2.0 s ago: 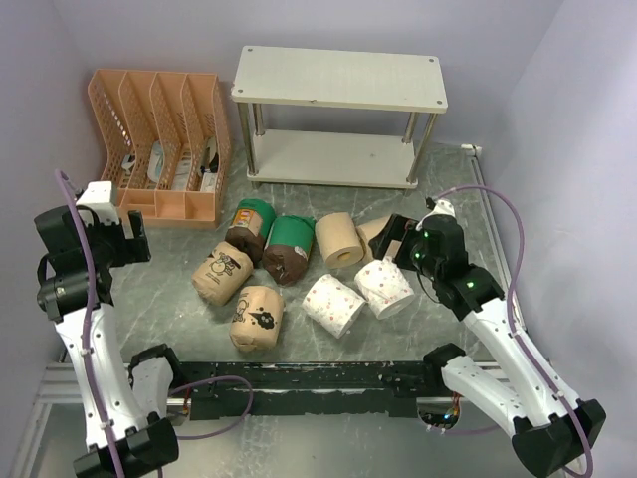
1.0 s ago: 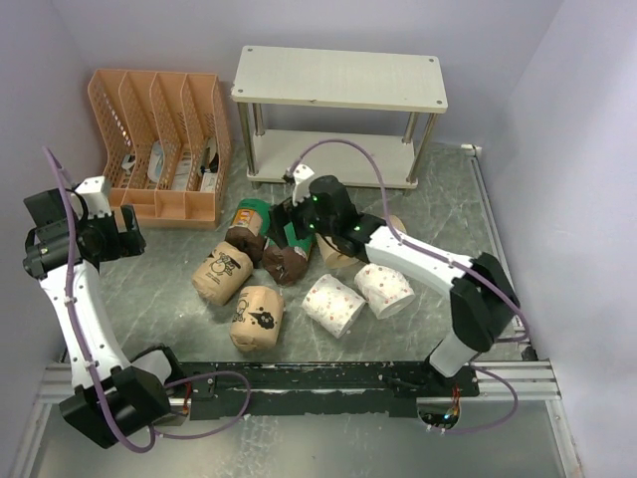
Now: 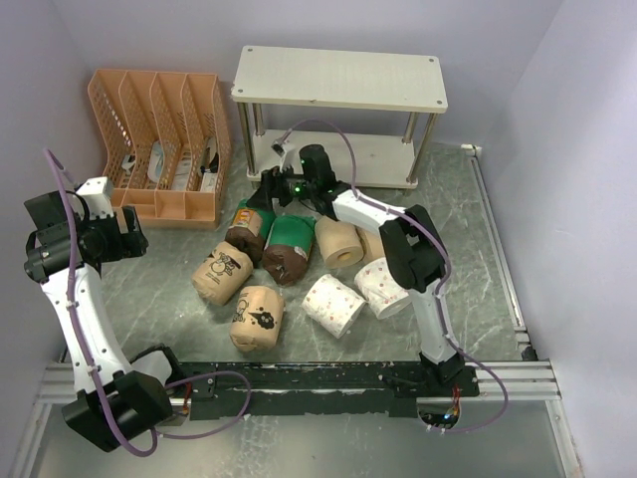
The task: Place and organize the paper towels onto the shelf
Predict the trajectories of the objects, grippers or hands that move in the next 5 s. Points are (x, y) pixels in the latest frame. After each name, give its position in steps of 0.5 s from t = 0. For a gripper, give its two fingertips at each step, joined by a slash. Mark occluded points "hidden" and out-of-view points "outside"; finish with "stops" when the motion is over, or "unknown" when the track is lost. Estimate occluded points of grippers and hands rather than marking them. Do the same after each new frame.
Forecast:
green and brown wrapped roll: (250, 230) (250, 230) (250, 230) (259, 195) (303, 160) (289, 148) (279, 148) stops
robot's right gripper: (247, 204)/(262, 195) (249, 211)/(259, 205) (254, 208)/(255, 208) (259, 176)/(260, 175) (290, 153)/(291, 152) (274, 146)/(275, 145) (263, 141)/(265, 139) (263, 153)/(278, 136) (275, 143)/(304, 127) (285, 204)/(302, 192) (282, 222)/(297, 212)

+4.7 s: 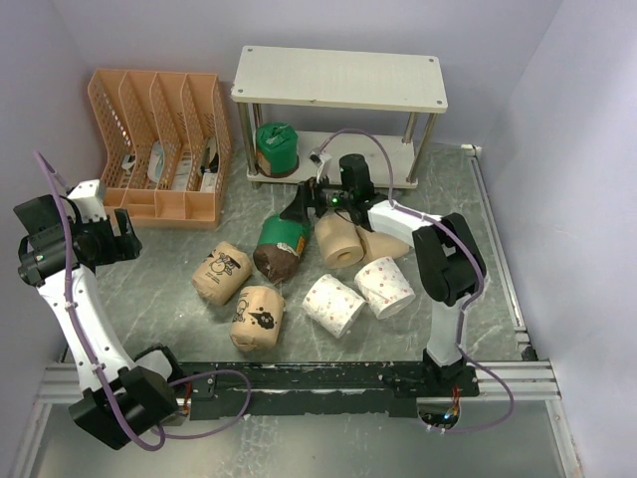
green and brown wrapped roll: (282, 246) (281, 246) (283, 242) (291, 194) (324, 168) (322, 158) (319, 151) stops
robot's right gripper: (281, 215)/(296, 204) (283, 224)/(292, 217) (284, 222)/(284, 222) (291, 172)/(292, 171) (309, 156)/(310, 155) (306, 145)/(307, 144) (299, 141)/(299, 140) (296, 145)/(307, 129) (296, 154)/(325, 137) (311, 258)/(345, 259) (318, 306)/(350, 312)

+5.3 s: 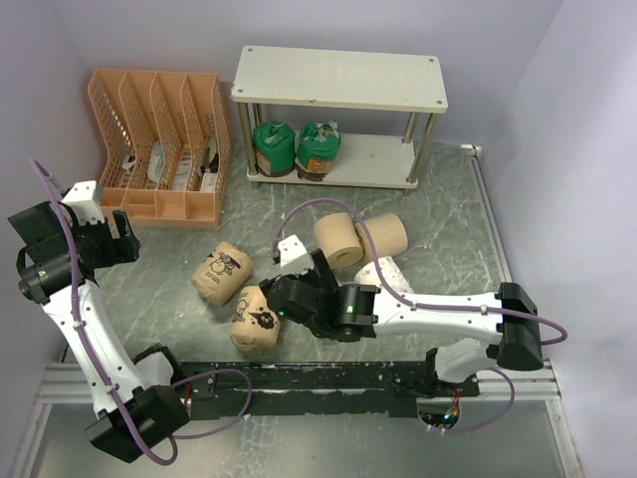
white dotted paper roll: (331, 307) (328, 310) (327, 310) (327, 310) (334, 314) (335, 312) (327, 257) (338, 204) (370, 156) (360, 153) (354, 153)
robot's right gripper: (279, 291)/(312, 272) (306, 271)/(334, 249) (291, 289)/(306, 268) (297, 293)/(306, 281) (311, 296)/(325, 280) (324, 291)/(324, 290) (314, 227)/(316, 226) (331, 168)/(333, 167) (354, 132)/(354, 131) (341, 135)/(342, 134) (335, 137)/(360, 123)

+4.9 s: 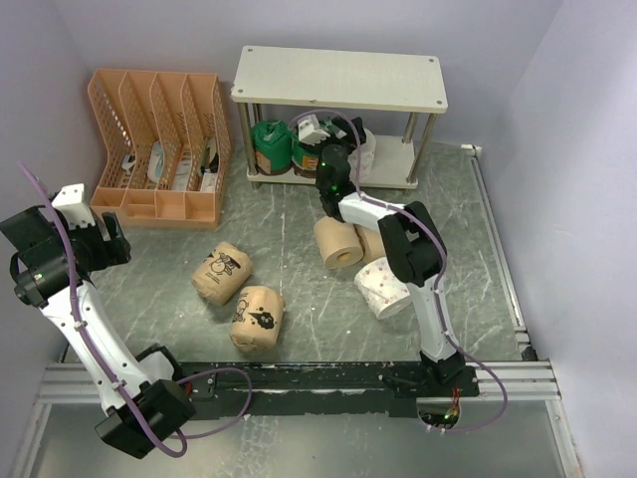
white dotted paper roll: (384, 288) (384, 288) (384, 288) (384, 288) (385, 287) (387, 285) (387, 285) (385, 282) (369, 271) (389, 220) (400, 168)
robot's left gripper: (92, 251)/(129, 244) (94, 250)/(130, 244) (101, 246)/(138, 242) (110, 247)/(144, 245) stops
robot's right gripper: (333, 133)/(357, 118) (344, 184)/(380, 185) (361, 236)/(397, 252) (382, 299)/(409, 320) (387, 298)/(401, 307) (397, 297)/(398, 298) (393, 293)/(407, 302) (403, 292)/(405, 292) (359, 264)/(361, 264) (376, 208)/(377, 208) (393, 146)/(394, 145)

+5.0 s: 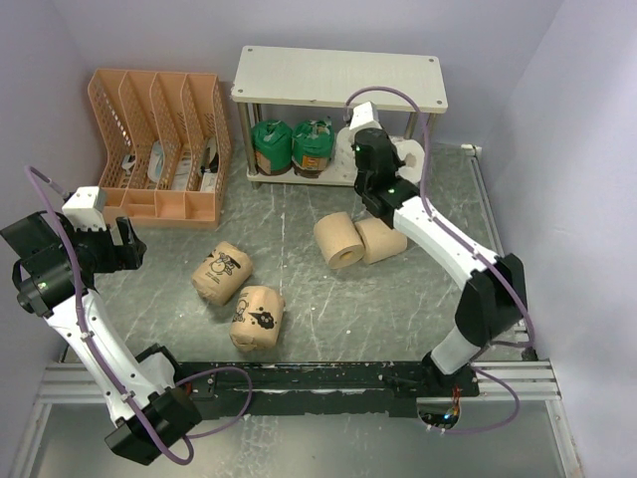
white dotted paper roll: (354, 153) (354, 153) (354, 151) (351, 144) (349, 142) stops
white dotted paper roll: (400, 164) (400, 155) (398, 155) (394, 152) (394, 152) (393, 152) (393, 152) (391, 150) (388, 145) stops
robot's right gripper: (392, 146)/(393, 146) (385, 137)/(386, 137) (386, 138)/(387, 137) (386, 132)/(386, 131) (383, 130)/(396, 116) (369, 134)/(394, 123) (360, 168)/(390, 157) (386, 154)/(413, 142) (385, 150)/(398, 141) (380, 149)/(395, 134) (382, 145)/(386, 141)

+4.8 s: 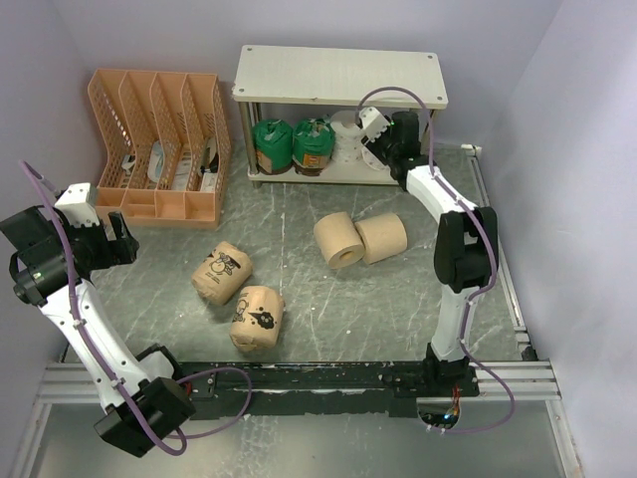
plain tan paper roll: (338, 240) (338, 240) (338, 240) (338, 240) (338, 240) (338, 240) (338, 240) (339, 241) (344, 234) (367, 161) (384, 99)
robot's right gripper: (381, 146)/(390, 137) (383, 146)/(386, 143) (380, 149)/(382, 145) (377, 166)/(391, 137) (326, 188)/(358, 163) (323, 214)/(348, 195) (313, 211)/(329, 191) (317, 230)/(326, 218) (324, 225)/(325, 223) (349, 142)/(353, 139) (377, 68)/(381, 66)

